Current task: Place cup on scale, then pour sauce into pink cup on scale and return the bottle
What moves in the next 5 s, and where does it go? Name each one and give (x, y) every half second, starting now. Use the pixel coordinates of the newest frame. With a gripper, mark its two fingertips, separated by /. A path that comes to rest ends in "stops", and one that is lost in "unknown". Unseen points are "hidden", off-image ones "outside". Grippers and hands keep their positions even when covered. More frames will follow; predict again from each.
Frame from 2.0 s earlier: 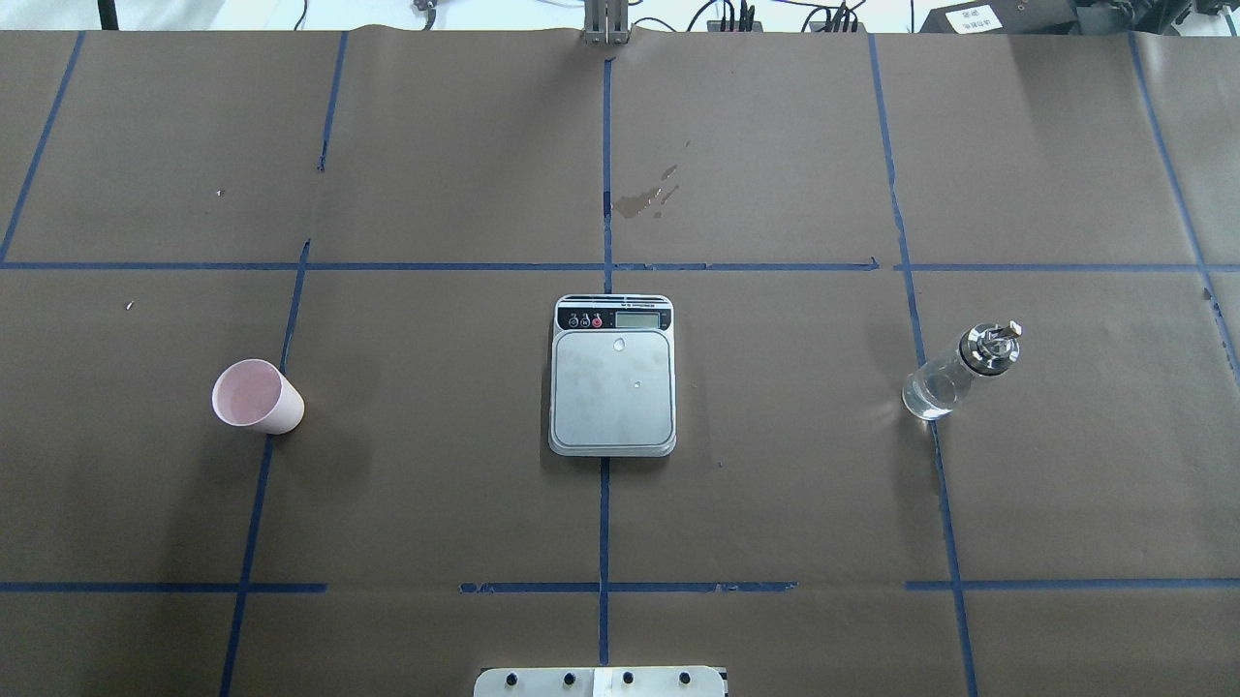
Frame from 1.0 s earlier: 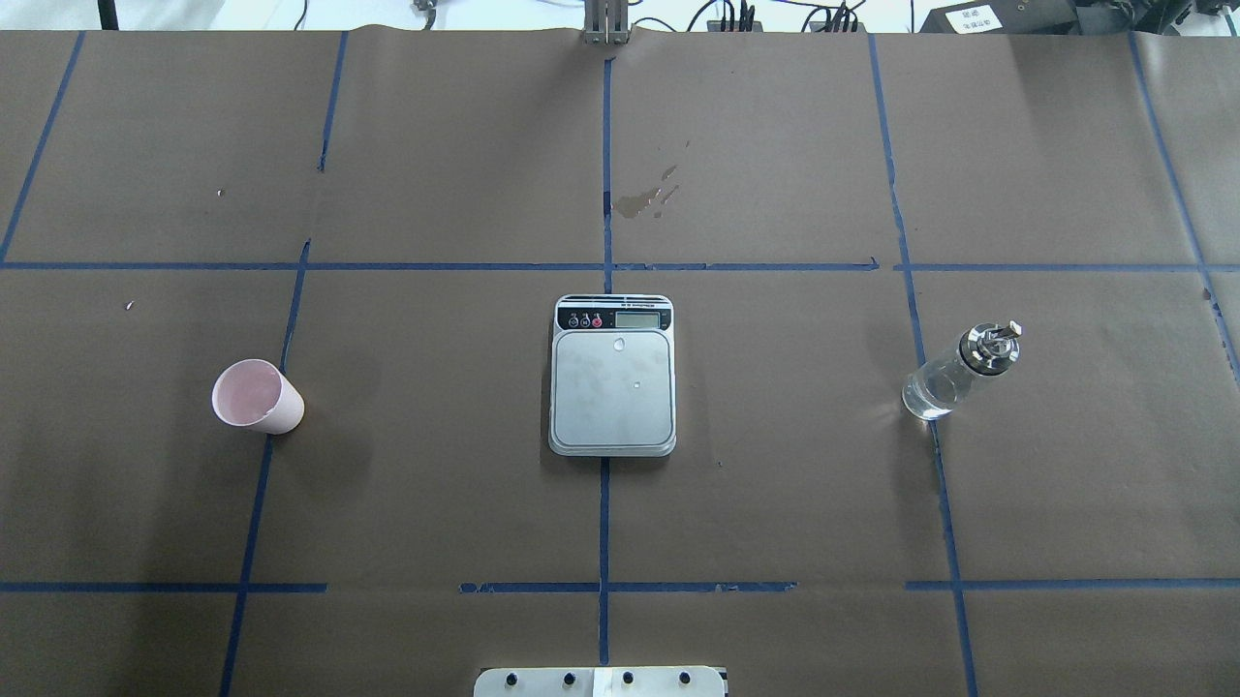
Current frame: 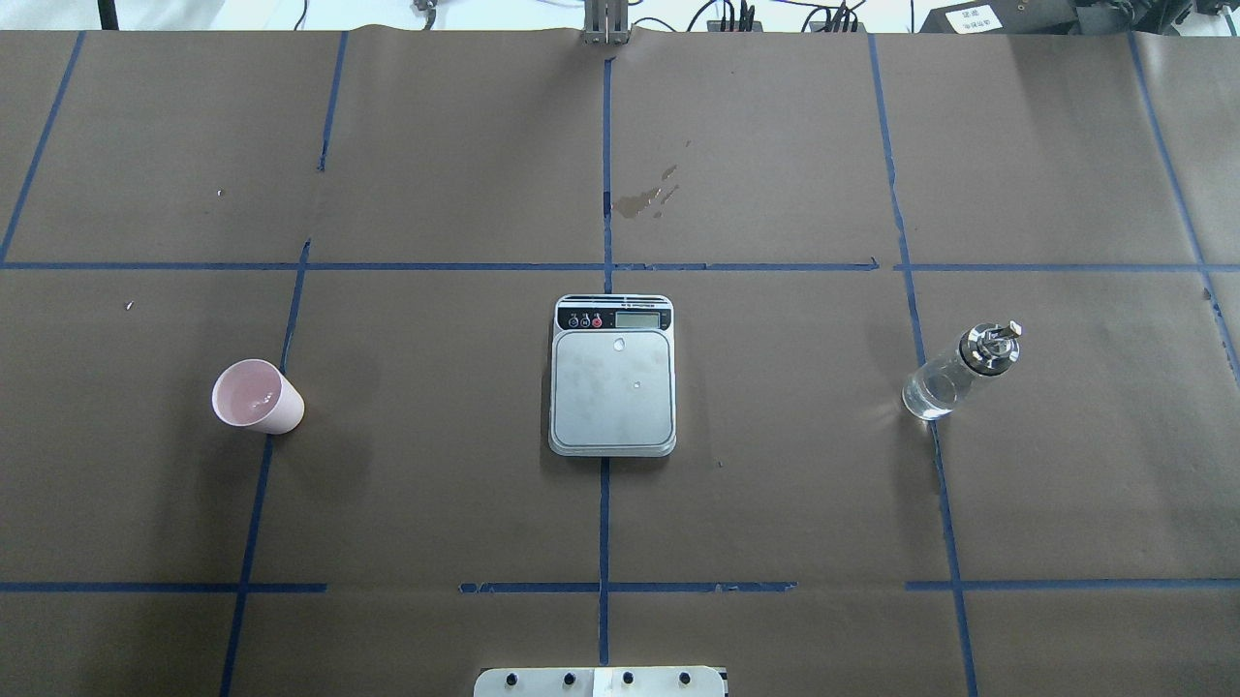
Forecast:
pink cup: (258, 397) (258, 397) (258, 397) (258, 397) (258, 397) (258, 397) (300, 366) (346, 333) (392, 299) (533, 312) (598, 337)
robot's left gripper: outside outside/(24, 207) (120, 279)/(180, 294) (171, 343)/(226, 353) (192, 367)/(235, 375) (214, 380)/(239, 385) (232, 382)/(233, 382) (251, 363)/(253, 364) (341, 296)/(343, 296) (494, 301)/(496, 301) (574, 331)/(576, 330)

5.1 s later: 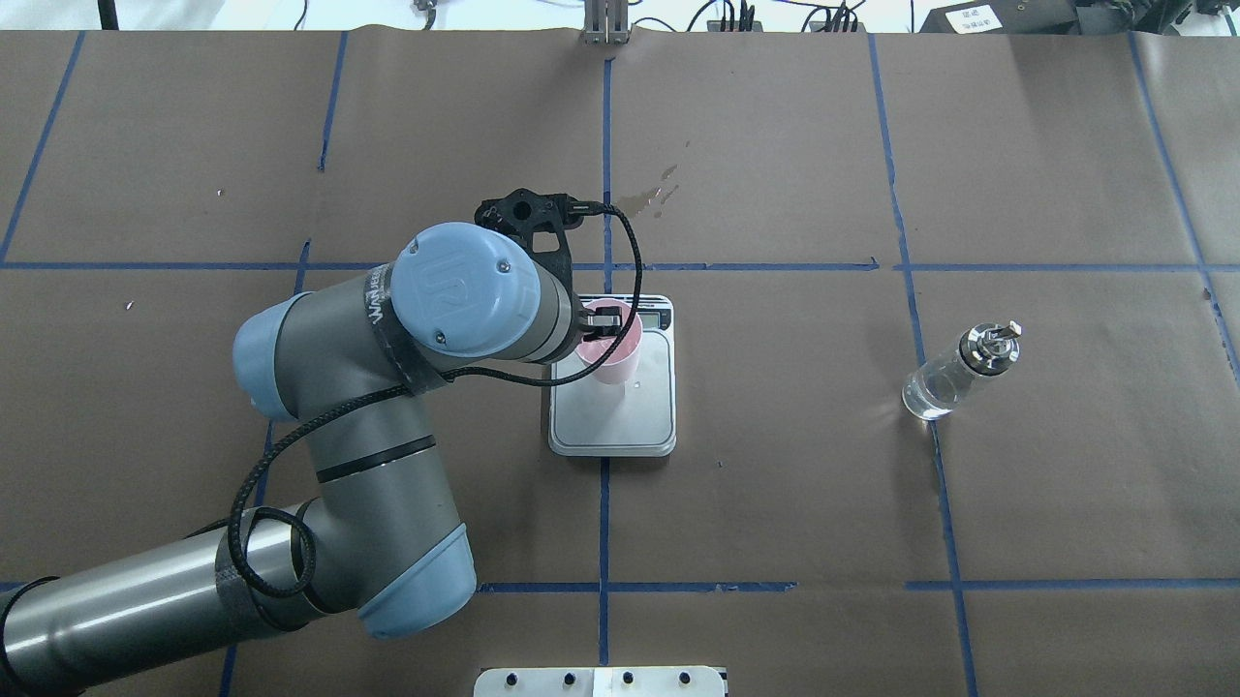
robot's left gripper: (576, 333)/(578, 333) (581, 351)/(582, 351) (581, 355)/(583, 355) (576, 356)/(588, 355) (549, 354)/(591, 353) (426, 285)/(508, 298) (241, 187)/(323, 214) (50, 170)/(140, 190) outside outside outside
robot's right gripper: outside outside outside outside outside outside outside outside (1126, 250)/(1206, 263) (1026, 337)/(1112, 343) (976, 400)/(1064, 403)

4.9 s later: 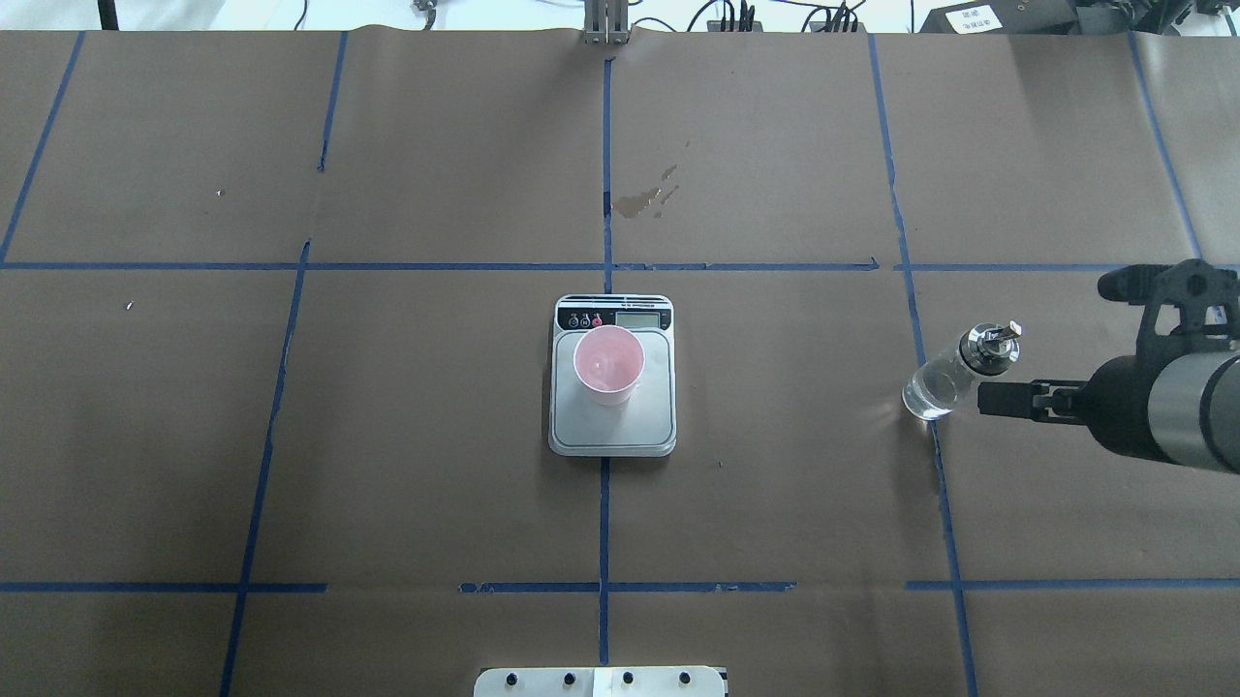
clear glass bottle with metal spout: (959, 372) (959, 372) (959, 372) (961, 371) (963, 370) (964, 370) (966, 367) (968, 361) (967, 337) (954, 310) (931, 296)
robot's right gripper: (982, 394)/(1070, 398) (937, 410)/(1016, 411) (931, 392)/(1004, 393) (925, 380)/(998, 381) (924, 378)/(997, 380) (914, 374)/(986, 375) (915, 373)/(985, 375) (925, 361)/(975, 363) (925, 337)/(979, 332) (916, 308)/(973, 297) (879, 293)/(937, 278)

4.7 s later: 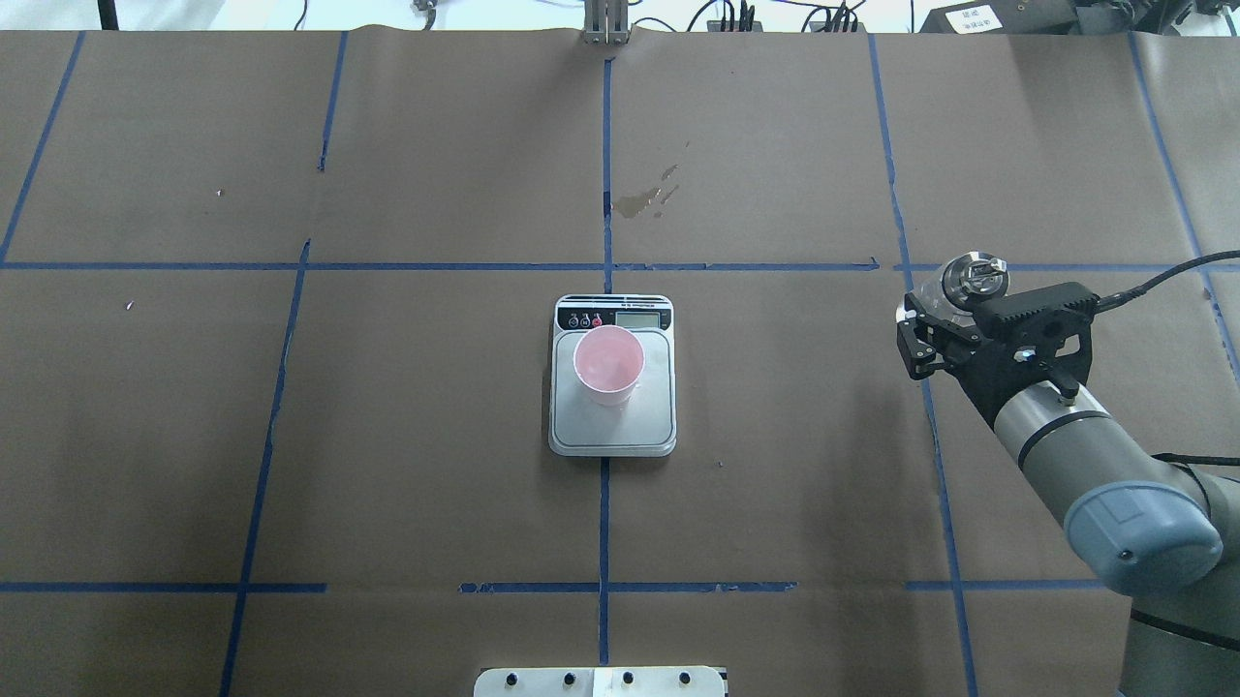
clear glass bottle with metal spout: (949, 302) (922, 293) (895, 287) (837, 293) (777, 308) (746, 316) (740, 298) (735, 278) (737, 262) (746, 255) (747, 251)
robot's right gripper: (907, 302)/(964, 289) (868, 289)/(926, 274) (855, 288)/(912, 269) (802, 295)/(855, 267) (756, 328)/(794, 288) (741, 332)/(767, 288) (736, 318)/(756, 275) (737, 291)/(741, 246) (741, 272)/(735, 228) (753, 264)/(742, 222) (753, 260)/(739, 219)

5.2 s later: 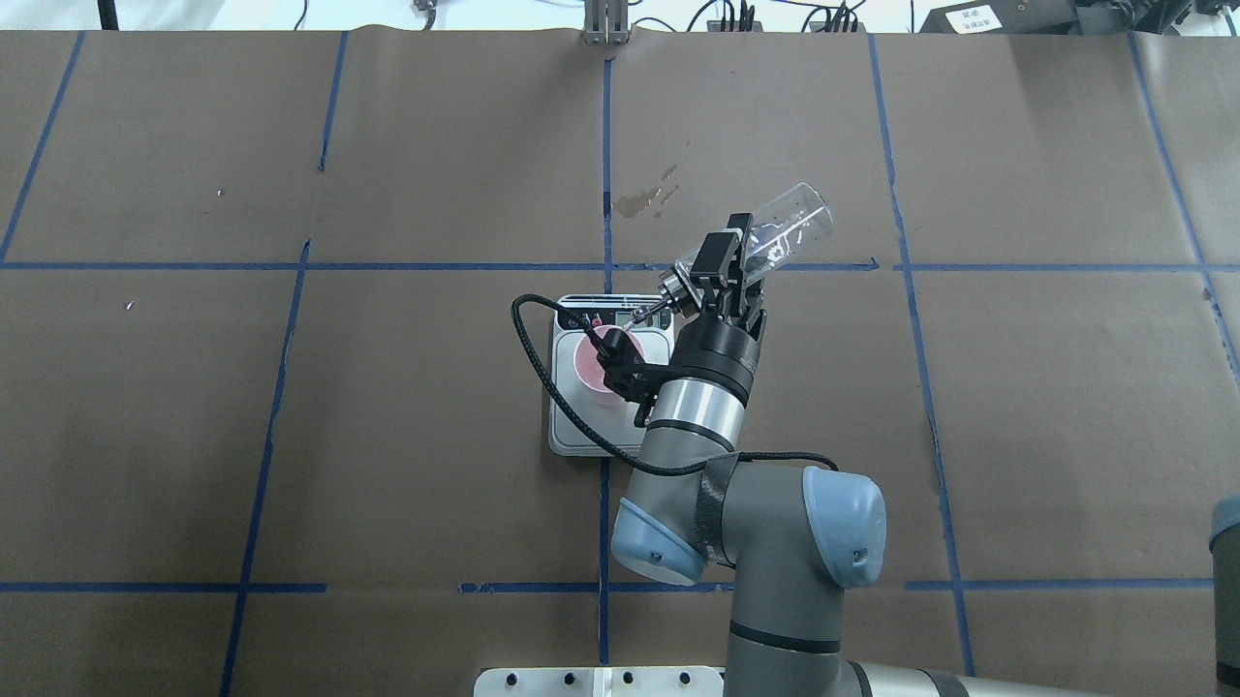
clear glass bottle with metal spout: (748, 250) (748, 250) (748, 250) (748, 250) (748, 250) (748, 252) (745, 267) (740, 287) (746, 290) (830, 312) (889, 329)
robot's right gripper: (753, 260)/(739, 219) (753, 260)/(738, 219) (752, 260)/(739, 219) (753, 260)/(739, 219) (753, 260)/(739, 219) (750, 261)/(744, 218) (740, 274)/(753, 228) (717, 298)/(762, 261) (714, 307)/(771, 286) (777, 322)/(834, 316) (862, 337)/(916, 334)

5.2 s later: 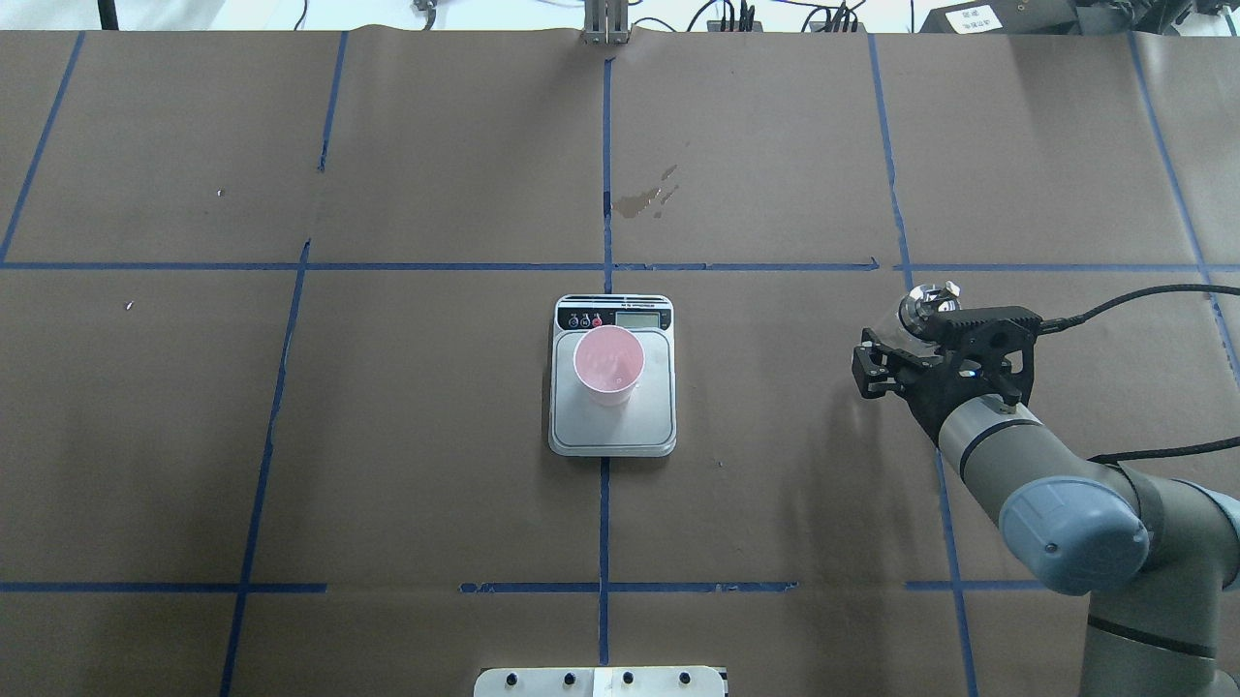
clear glass bottle with metal spout: (907, 335) (925, 347) (928, 349) stops
robot's right gripper: (873, 341)/(927, 340) (882, 346)/(935, 347) (888, 347)/(940, 349) (893, 349)/(945, 350) (892, 351)/(945, 352) (884, 355)/(959, 357) (880, 376)/(954, 377) (880, 415)/(953, 413) (962, 434)/(1034, 425) (1112, 368)/(1183, 355) outside

